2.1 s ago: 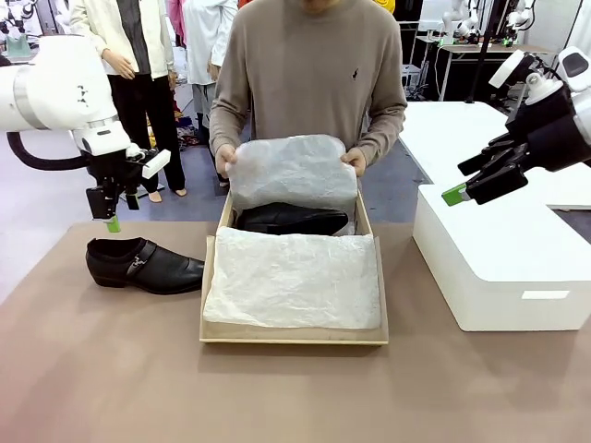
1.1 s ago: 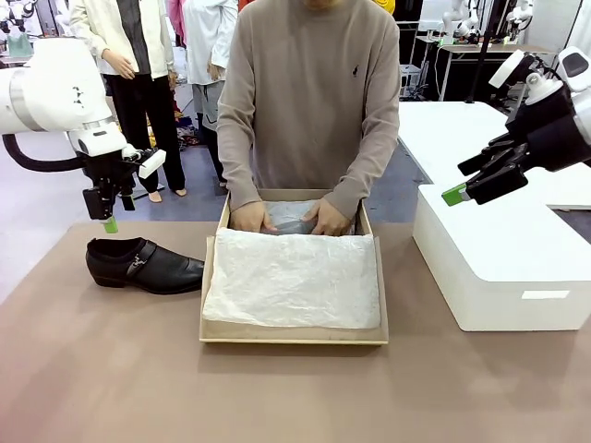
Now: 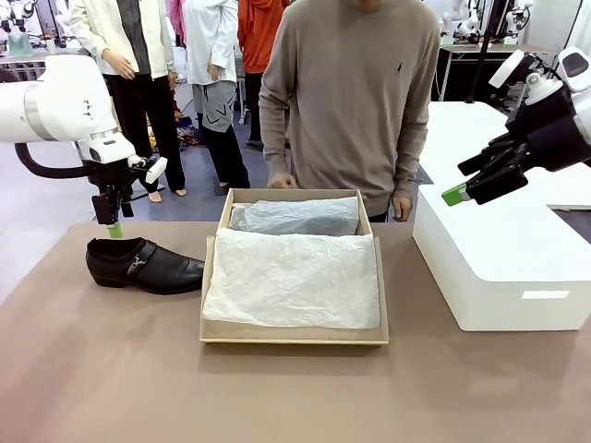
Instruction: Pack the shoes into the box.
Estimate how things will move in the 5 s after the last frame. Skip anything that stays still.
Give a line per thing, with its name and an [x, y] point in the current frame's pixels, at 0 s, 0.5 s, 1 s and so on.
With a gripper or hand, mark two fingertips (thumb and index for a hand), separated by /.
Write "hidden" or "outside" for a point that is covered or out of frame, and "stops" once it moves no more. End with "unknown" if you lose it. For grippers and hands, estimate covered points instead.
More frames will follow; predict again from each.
black leather shoe with buckle: [146, 267] [146, 267] [146, 267] [146, 267] [146, 267] [146, 266] [147, 264] [148, 262] [144, 258] [132, 221] [133, 187]
hand on the left: [295, 185]/[288, 194] [284, 195]/[277, 206] outside outside outside outside outside outside outside outside outside
hand on the right: [397, 216]/[403, 221] [392, 219]/[396, 225] [382, 214]/[384, 221] outside outside outside outside outside outside outside outside
robot's left gripper: [116, 235]/[129, 217] [117, 240]/[131, 222] [118, 244]/[132, 226] [120, 251]/[133, 233] [121, 253]/[133, 236] [121, 258]/[133, 241] [126, 260]/[134, 249] [129, 254]/[131, 252] [125, 250]/[126, 249] [109, 215]/[109, 214] [107, 184]/[107, 184]

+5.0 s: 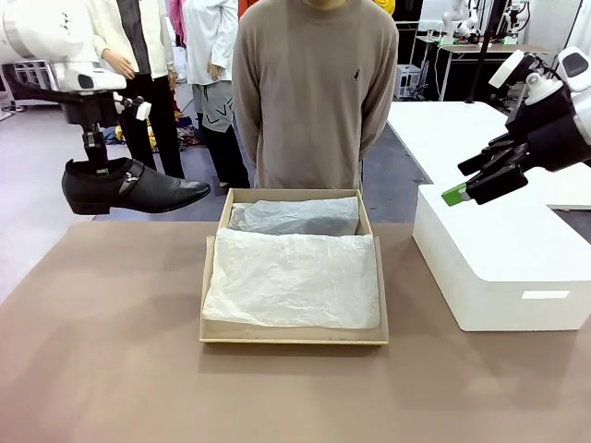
black leather shoe with buckle: [133, 187] [144, 181] [155, 175] [166, 169] [185, 163] [187, 163] [202, 159] [231, 150] [245, 156] [256, 160] [265, 162]
robot's left gripper: [107, 184]/[107, 184] [121, 179]/[121, 179] [120, 181]/[120, 181] [144, 167]/[142, 168] [176, 159]/[175, 160] [170, 164]/[168, 164] [186, 160]/[184, 160] [227, 152]/[225, 152] [257, 160]/[256, 161] [255, 161]/[254, 162] [273, 161]/[272, 162]

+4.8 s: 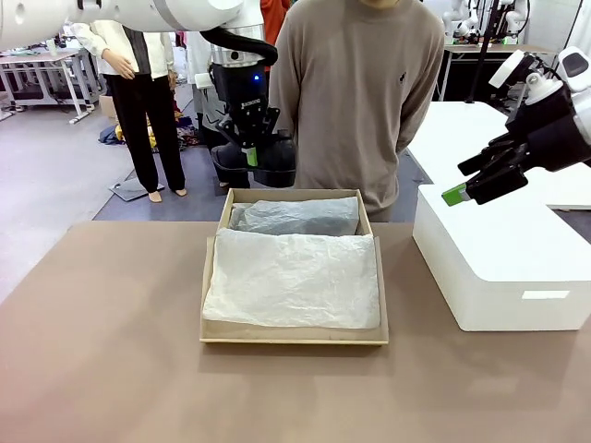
black leather shoe with buckle: [257, 162] [277, 162] [297, 179] [301, 181] [299, 187] [299, 194] [300, 202] [302, 208] [302, 212] [302, 217] [299, 221]
robot's left gripper: [259, 162]/[257, 163] [294, 168]/[293, 168] [321, 184]/[320, 185] [325, 186]/[325, 187] [326, 192]/[325, 193] [328, 200]/[328, 201] [331, 208]/[331, 209] [331, 213]/[331, 214] [332, 218]/[332, 219] [331, 223]/[331, 224] [328, 224]/[328, 225]

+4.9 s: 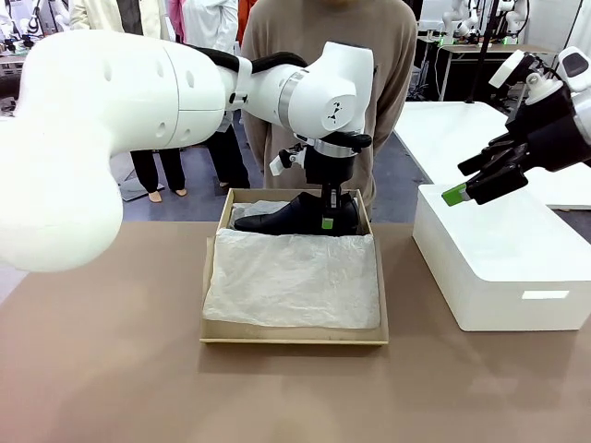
black leather shoe with buckle: [299, 219] [300, 229] [299, 242] [299, 242] [299, 242] [299, 242] [300, 241] [301, 240] [299, 235] [297, 230] hidden
white tissue paper: [294, 280] [293, 277] [287, 266] [287, 266] [287, 266] [287, 266] [287, 266] [287, 266] [288, 267] [288, 268] [290, 257]
hand on the right: outside outside outside outside [373, 209]/[378, 215] [361, 179]/[366, 187] [342, 175]/[347, 184] [309, 224]/[308, 233] [305, 227]/[304, 235] [300, 229]/[300, 238] [299, 222]/[299, 231]
robot's left gripper: [328, 224]/[328, 225] [328, 216]/[329, 224] [320, 180]/[323, 199] [319, 177]/[323, 199] [320, 176]/[324, 198] [321, 173]/[315, 195] [284, 159]/[252, 174] [258, 162]/[213, 169] [258, 164]/[213, 170] [259, 165]/[214, 171] [227, 172]/[190, 167]

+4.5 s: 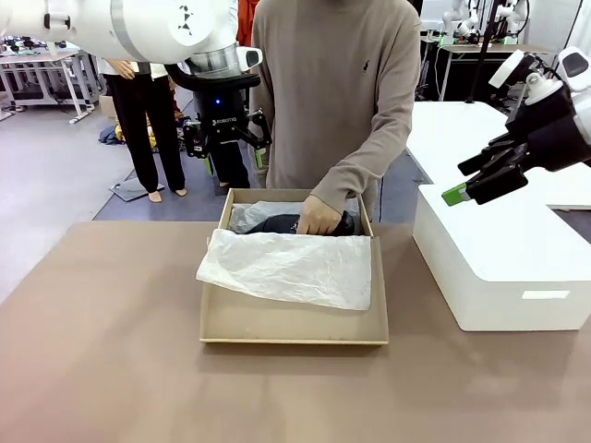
white tissue paper: [288, 268] [290, 257] [291, 247] [293, 236] [295, 226] [296, 215] stops
hand on the left: outside outside outside outside outside [276, 193]/[258, 205] [277, 203]/[251, 210] [290, 186]/[274, 195] [301, 177]/[293, 188] outside outside
hand on the right: [300, 229]/[300, 238] [299, 222]/[299, 231] [298, 214]/[298, 223] [297, 207]/[297, 215] [296, 200]/[296, 208] [295, 193]/[295, 200] [315, 188]/[330, 203] [350, 164]/[360, 176] [384, 160]/[391, 170] outside outside
robot's left gripper: [259, 165]/[214, 171] [227, 172]/[190, 167] [227, 172]/[190, 167] [221, 174]/[186, 167] [226, 174]/[189, 168] [223, 174]/[187, 167] [173, 165]/[152, 152] [145, 159]/[143, 146] [141, 159]/[143, 154] [144, 153]/[144, 153] [145, 153]/[145, 153]

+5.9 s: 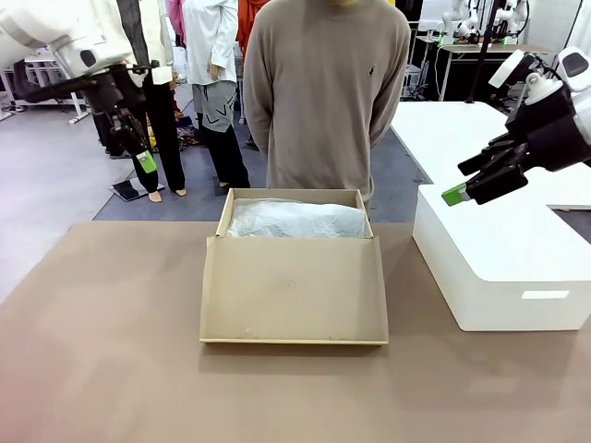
robot's left gripper: [153, 170]/[153, 170] [157, 192]/[157, 192] [169, 205]/[169, 205] [168, 204]/[168, 204] [171, 209]/[171, 209] [175, 240]/[175, 240] [180, 258]/[180, 258] [193, 258]/[193, 258] [201, 267]/[201, 267] [205, 275]/[205, 275] [207, 280]/[207, 280]

